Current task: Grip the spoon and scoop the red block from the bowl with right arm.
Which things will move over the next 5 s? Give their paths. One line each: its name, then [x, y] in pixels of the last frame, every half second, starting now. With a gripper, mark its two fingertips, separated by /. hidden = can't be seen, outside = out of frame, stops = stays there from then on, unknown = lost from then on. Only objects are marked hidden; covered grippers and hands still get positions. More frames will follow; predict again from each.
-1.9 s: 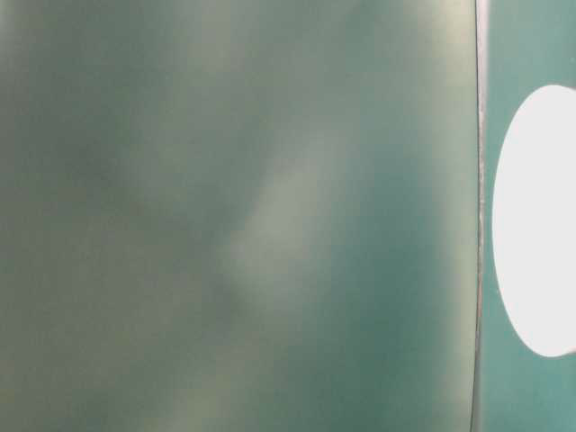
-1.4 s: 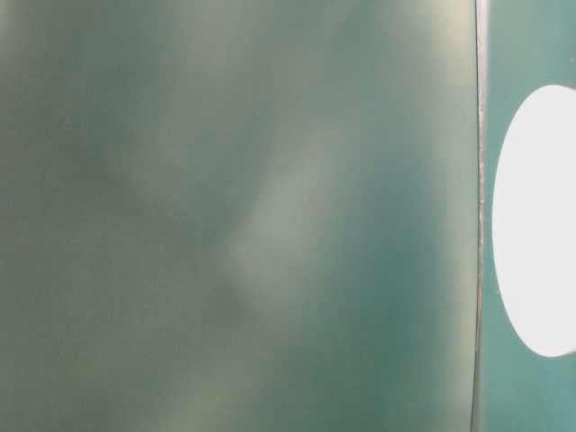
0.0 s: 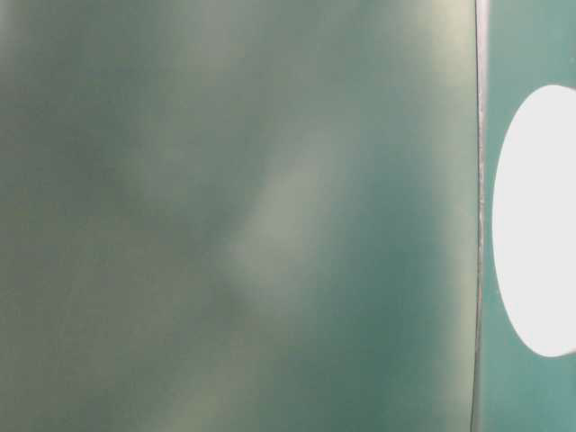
red plastic spoon: hidden hidden hidden [464, 27] [456, 61] [447, 95] [473, 117] [510, 116] [531, 157] [538, 203] [532, 187]
black robot gripper: outside outside outside outside outside [397, 66]/[390, 76] [425, 83]/[420, 92] [466, 95]/[462, 103] [489, 138]/[485, 144] [499, 183]/[495, 188] [494, 171]/[491, 177]

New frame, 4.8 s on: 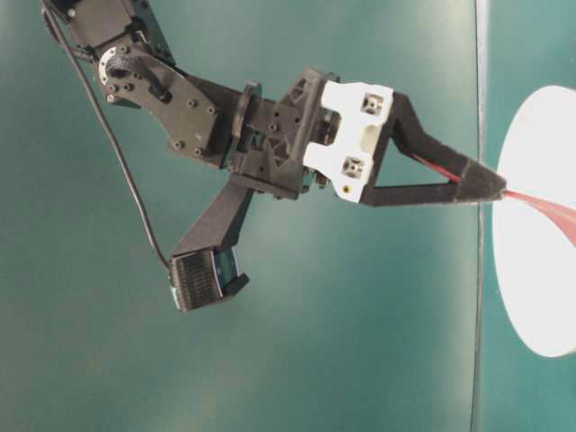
red plastic spoon: [540, 205] [521, 161] [509, 124] [527, 122] [549, 147] [531, 200] [523, 229] [518, 242] [513, 238] [509, 234] [518, 236]
black robot gripper: [504, 189]/[500, 194] [481, 146]/[478, 152] [465, 110]/[462, 117] [484, 109]/[481, 117] [506, 132]/[503, 139] [488, 181]/[486, 188] [483, 211]/[482, 216] [478, 230]/[478, 230] [472, 228]/[473, 226] [467, 221]/[469, 218] [477, 221]/[479, 219]

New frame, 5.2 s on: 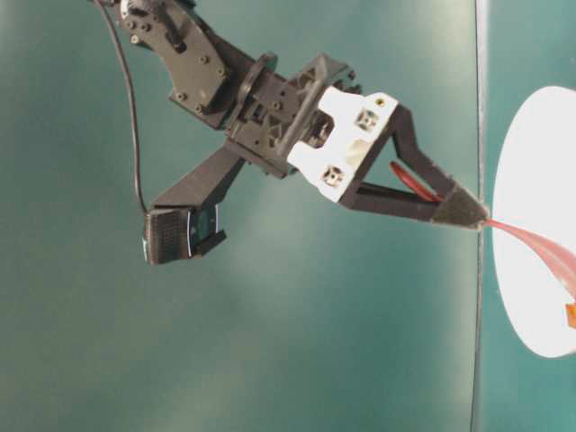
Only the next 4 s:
red plastic spoon: [525, 237] [511, 223] [468, 216] [425, 208] [381, 200] [345, 192] [316, 184] [288, 176] [271, 171]
small orange-red block: [573, 315] [562, 308] [506, 295] [449, 281] [391, 268] [350, 260] [318, 253] [290, 246] [272, 242]
black robot gripper: [485, 222]/[487, 220] [472, 205]/[474, 201] [431, 192]/[437, 188] [391, 179]/[400, 175] [350, 166]/[362, 161] [313, 155]/[327, 151] [284, 146]/[300, 143] [257, 138]/[275, 135] [240, 132]/[259, 131]

